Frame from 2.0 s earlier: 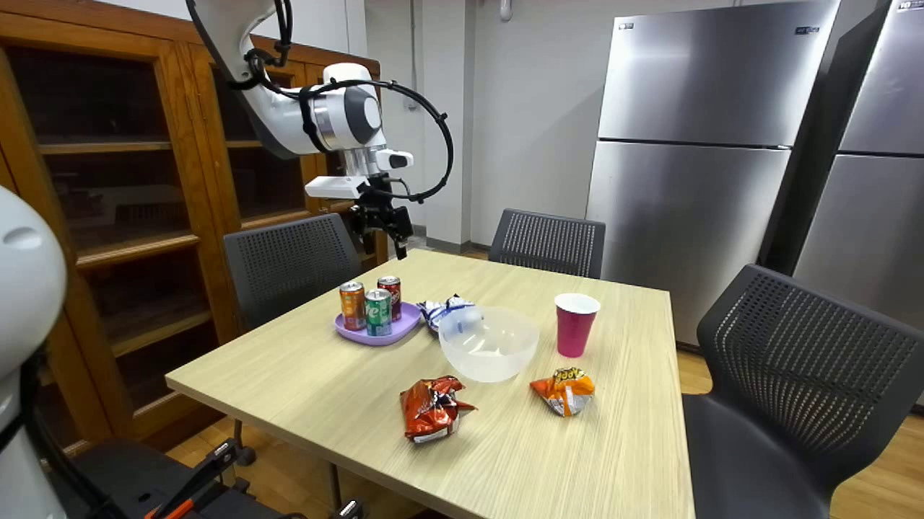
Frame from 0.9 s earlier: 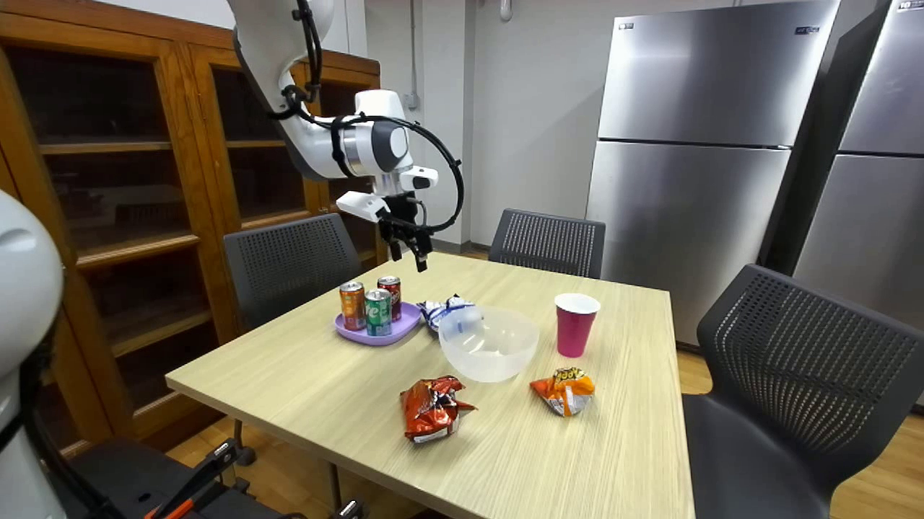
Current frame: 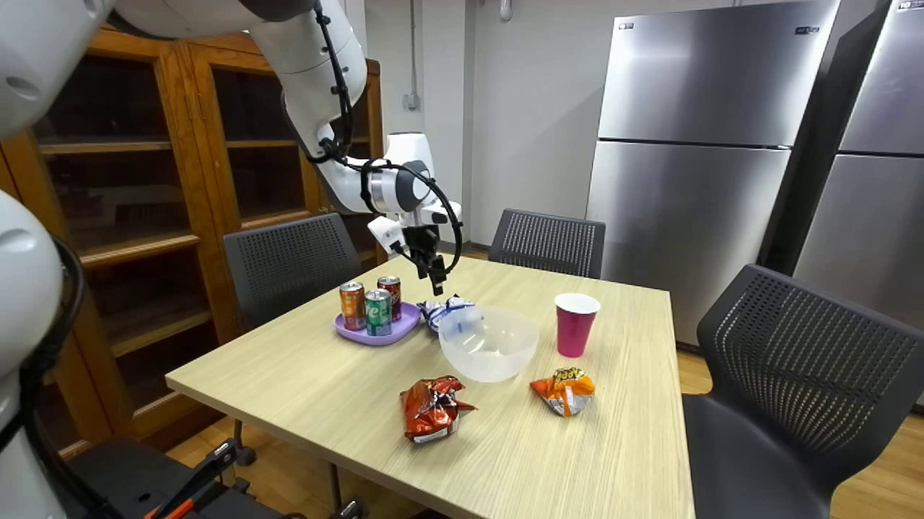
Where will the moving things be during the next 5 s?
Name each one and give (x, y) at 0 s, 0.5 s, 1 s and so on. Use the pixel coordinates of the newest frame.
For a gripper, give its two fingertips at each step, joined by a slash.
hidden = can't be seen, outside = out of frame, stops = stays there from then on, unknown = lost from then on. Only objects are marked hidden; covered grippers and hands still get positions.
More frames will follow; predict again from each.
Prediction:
blue and white snack bag: (449, 316) (449, 316) (449, 316) (449, 317) (449, 316) (452, 305) (454, 292) (457, 279) (469, 273) (479, 288) (486, 310)
gripper: (439, 293)/(423, 278) (444, 304)/(430, 288) (451, 314)/(440, 296) (451, 316)/(441, 297) (449, 314)/(443, 302) (448, 308)/(447, 307) (449, 298)/(449, 298) (451, 275)/(451, 275) (463, 266)/(463, 266) (473, 285)/(473, 285) (478, 307)/(478, 307)

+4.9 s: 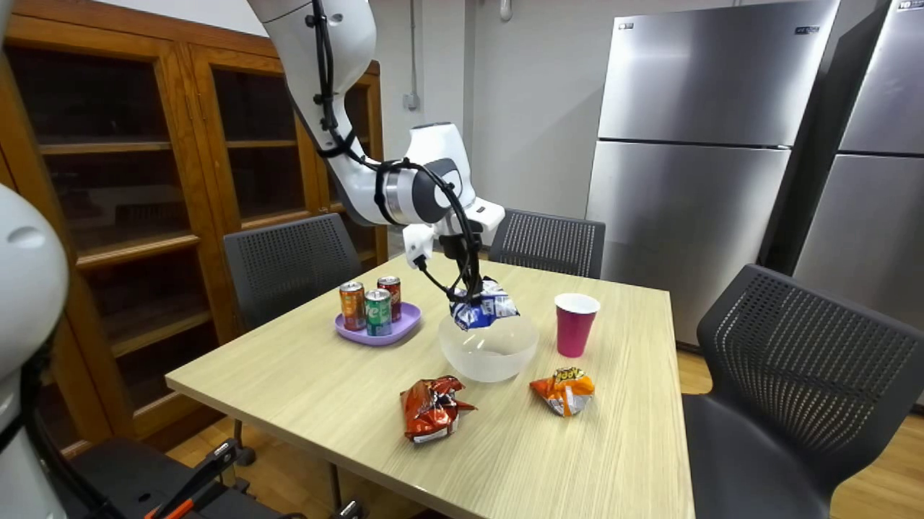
blue and white snack bag: (484, 306) (489, 320) (488, 331) (489, 337) stops
gripper: (477, 304)/(477, 303) (482, 316)/(482, 316) (480, 329)/(480, 329) (482, 337)/(482, 337) (482, 337)/(482, 337) (483, 341)/(480, 334) (484, 331)/(475, 313) (469, 317)/(455, 299) (456, 320)/(431, 305) (445, 339)/(405, 329) (444, 354)/(395, 349)

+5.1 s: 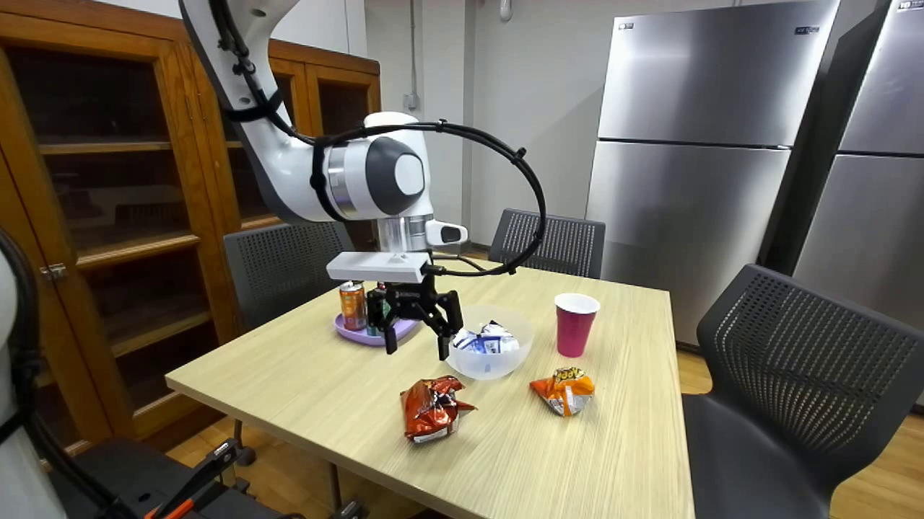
red chip bag: (435, 409) (435, 409) (435, 409) (435, 409) (435, 409) (434, 405) (432, 390) (434, 360) (439, 329) (447, 304) (459, 299)
gripper: (443, 357)/(393, 353) (445, 368)/(395, 368) (455, 377)/(403, 380) (461, 384)/(408, 388) (444, 392)/(415, 394) (428, 394)/(428, 394) (426, 380)/(425, 380) (429, 342)/(429, 343) (433, 314)/(433, 314) (443, 290)/(442, 290) (457, 286)/(457, 286)

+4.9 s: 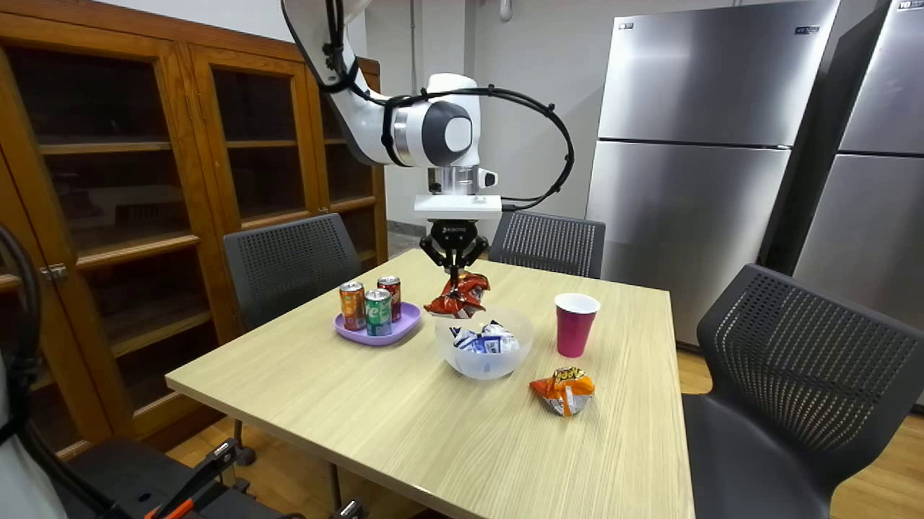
red chip bag: (458, 297) (468, 309) stops
gripper: (455, 285)/(454, 285) (467, 298)/(466, 298) (469, 309)/(469, 309) (482, 307)/(461, 305) (500, 288)/(459, 285) (511, 288)/(469, 280) (520, 304)/(482, 291) (520, 306)/(482, 292) (539, 327)/(503, 311) (554, 350)/(522, 331) (559, 364)/(533, 343)

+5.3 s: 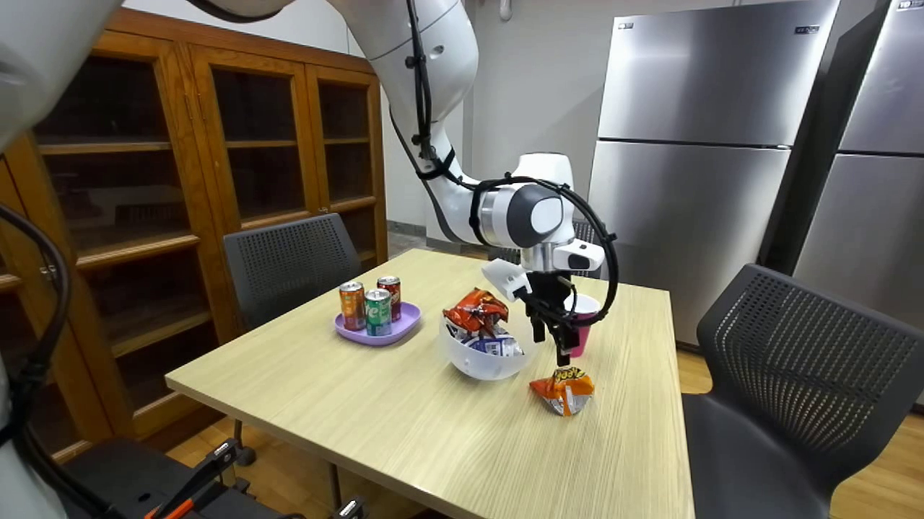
orange Cheetos bag: (563, 391) (563, 391) (563, 391) (563, 391) (563, 391) (563, 391) (563, 391) (563, 389) (562, 383) (567, 382) (571, 363)
gripper: (564, 366)/(539, 344) (564, 357)/(540, 335) (566, 348)/(543, 326) (573, 355)/(549, 332) (569, 369)/(546, 345) (568, 377)/(546, 353) (568, 379)/(547, 355) (567, 380)/(551, 361) (564, 375)/(559, 370) (567, 373)/(567, 373) (574, 361)/(574, 360)

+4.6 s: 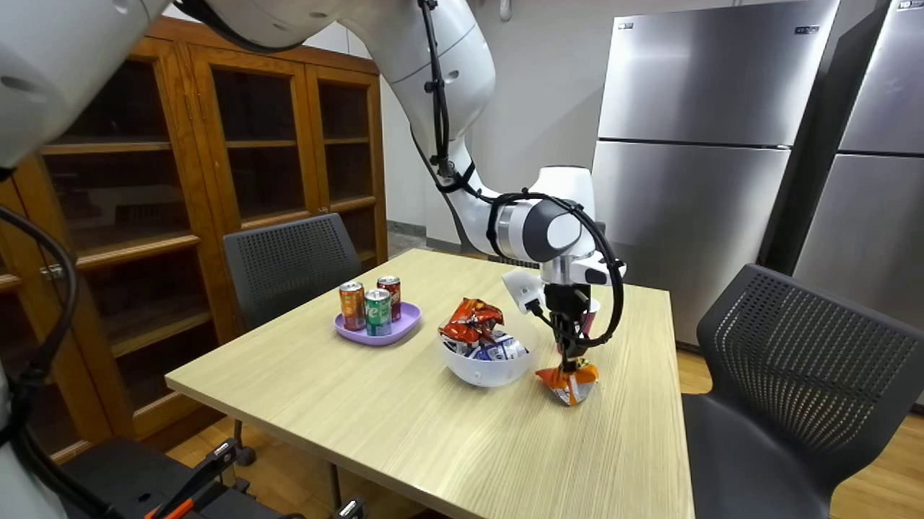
orange Cheetos bag: (569, 382) (572, 359) (561, 334) (538, 316) (517, 315) (501, 323) (495, 332) (489, 341) stops
gripper: (569, 372)/(569, 372) (573, 355)/(573, 355) (555, 325)/(555, 324) (531, 304)/(531, 304) (510, 304)/(510, 304) (491, 313)/(491, 313) (485, 332)/(485, 332) (485, 340)/(485, 340) (491, 342)/(485, 335) (503, 330)/(485, 311) (507, 306)/(481, 286)

